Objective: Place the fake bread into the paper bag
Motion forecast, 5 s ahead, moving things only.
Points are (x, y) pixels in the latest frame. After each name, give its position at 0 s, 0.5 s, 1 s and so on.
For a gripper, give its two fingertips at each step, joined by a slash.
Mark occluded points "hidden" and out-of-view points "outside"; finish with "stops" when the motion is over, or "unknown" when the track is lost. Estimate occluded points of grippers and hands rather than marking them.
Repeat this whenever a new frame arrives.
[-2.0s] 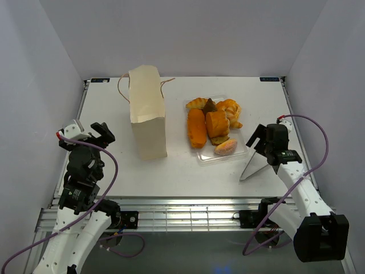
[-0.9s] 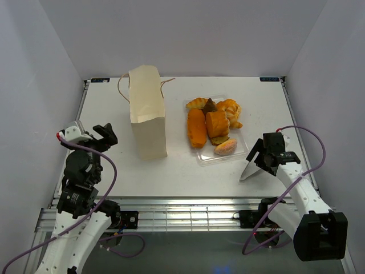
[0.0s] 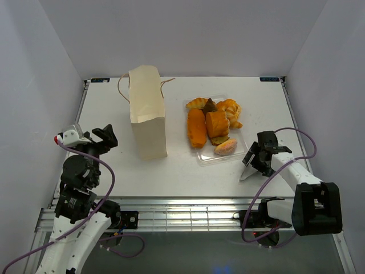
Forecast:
metal tongs: (260, 160) (258, 157) (257, 152) (258, 147) (259, 147) (259, 147) (260, 147) (260, 146) (259, 142) (263, 137) (268, 133)
robot's left gripper: (88, 131)/(109, 124) (89, 131)/(110, 124) (89, 131)/(111, 125) (91, 131)/(112, 125) (92, 131)/(114, 125) (93, 130)/(115, 125) (94, 130)/(115, 125) (95, 130)/(116, 126) stops
robot's right gripper: (247, 164)/(263, 174) (249, 159)/(263, 166) (248, 155)/(262, 159) (247, 151)/(263, 152) (247, 151)/(265, 154) (248, 153)/(265, 157) (249, 157)/(266, 162) (252, 153)/(268, 158) (252, 147)/(265, 152) (255, 144)/(266, 147) (259, 143)/(270, 146)

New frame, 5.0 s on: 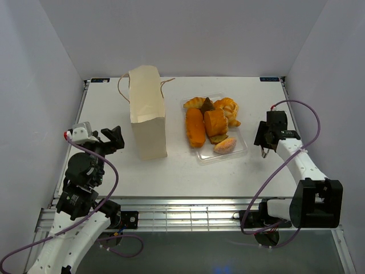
metal tongs: (268, 133) (263, 126) (251, 119) (239, 120) (235, 121) (236, 122) (238, 112) (244, 88) (240, 75) (225, 70) (197, 66)
thick orange loaf chunk: (216, 123) (216, 123) (216, 123) (216, 123) (216, 123) (216, 122) (217, 111) (216, 81) (208, 65) (188, 60) (155, 59)
robot's left gripper: (97, 130)/(118, 126) (97, 130)/(118, 125) (95, 130)/(117, 125) (96, 130)/(118, 125) (96, 130)/(118, 125) (96, 130)/(118, 125) (94, 131)/(116, 125) (89, 99)/(114, 94) (117, 82)/(139, 82) (129, 79)/(130, 79) (125, 88)/(125, 88)
robot's right gripper: (259, 143)/(271, 146) (258, 130)/(269, 132) (247, 123)/(257, 124) (233, 125)/(243, 125) (231, 126)/(240, 125) (233, 126)/(237, 126) (234, 118)/(238, 118) (244, 88)/(247, 88) (239, 78)/(242, 78) (231, 76)/(234, 75) (199, 74)/(202, 72)

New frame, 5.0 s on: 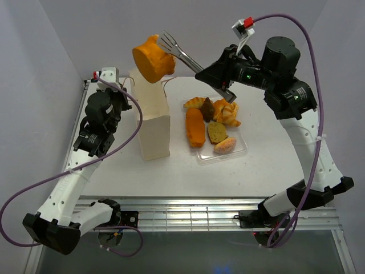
metal tongs: (196, 66) (173, 86) (176, 90) (175, 80) (192, 78) (226, 104) (224, 109) (221, 107) (220, 105) (221, 85) (223, 64)
thick orange loaf chunk: (153, 59) (139, 81) (145, 85) (151, 119) hidden hidden hidden hidden hidden hidden hidden
dark brown croissant: (208, 109) (208, 109) (208, 109) (208, 109) (208, 109) (208, 109) (208, 109) (208, 110) (209, 109) (201, 83) (193, 57)
robot's left gripper: (125, 88)/(125, 88) (120, 89)/(120, 89) (119, 91)/(119, 91) (119, 93)/(119, 93) (116, 94)/(116, 94) stops
robot's right gripper: (196, 74)/(198, 73) (172, 92)/(174, 91) (174, 96)/(177, 96) (172, 87)/(178, 85) (196, 81)/(203, 79) (222, 115)/(230, 114) (221, 114)/(229, 114) (217, 111)/(226, 110) (218, 110)/(223, 110) (222, 107)/(225, 106) (226, 72)/(229, 71)

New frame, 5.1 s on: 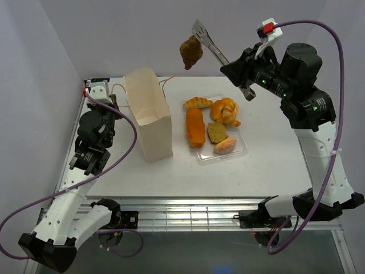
metal tongs: (223, 60) (196, 65) (177, 78) (191, 83) (214, 107) (232, 126) (237, 128) (236, 125) (236, 125) (237, 127) (235, 115)
dark brown croissant: (191, 52) (164, 65) (151, 93) (144, 108) (148, 114) (152, 115) stops
golden croissant: (230, 115) (230, 115) (230, 115) (230, 115) (230, 115) (230, 115) (230, 115) (230, 115) (229, 115) (227, 115) (225, 101)
robot's right gripper: (222, 67)/(225, 65) (191, 74)/(194, 73) (175, 90)/(180, 85) (184, 90)/(190, 85) (216, 111)/(223, 107) (231, 135)/(239, 134) (233, 133)/(242, 132) (234, 127)/(244, 126) (231, 128)/(239, 127) (234, 132)/(239, 131) (235, 125)/(236, 125)

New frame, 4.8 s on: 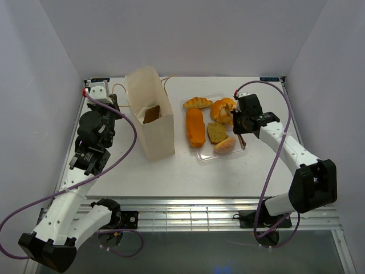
metal tongs: (236, 127) (235, 99) (192, 93) (172, 99) (178, 98) (212, 109) (216, 130) (212, 145) (209, 151) stops
golden croissant: (226, 115) (222, 81) (167, 73) (146, 102) (148, 125) stops
robot's right gripper: (235, 130)/(236, 130) (233, 104)/(235, 104) (193, 83)/(195, 82) (170, 113)/(175, 109) (179, 106)/(184, 102) (216, 114)/(224, 109) (215, 136)/(223, 133) (211, 153)/(219, 148) (208, 158)/(217, 152) (206, 158)/(214, 152) (205, 159)/(212, 153)

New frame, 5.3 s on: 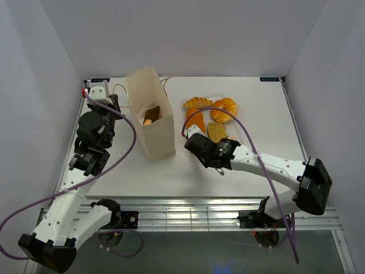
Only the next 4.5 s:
metal tongs: (206, 152) (208, 148) (211, 140) (218, 130) (215, 89) (190, 101) (180, 115) (182, 113) (207, 116) (228, 125)
long orange bread: (196, 126) (194, 123) (193, 116) (193, 103) (183, 50) (150, 71) (145, 95) (148, 118) (150, 117) (152, 117)
robot's right gripper: (206, 158)/(211, 155) (207, 154)/(211, 151) (209, 143)/(212, 141) (215, 133)/(219, 132) (215, 95)/(219, 94) (190, 104)/(193, 101) (179, 121)/(183, 118) (177, 118)/(182, 114) (208, 112)/(215, 108) (223, 130)/(232, 127)

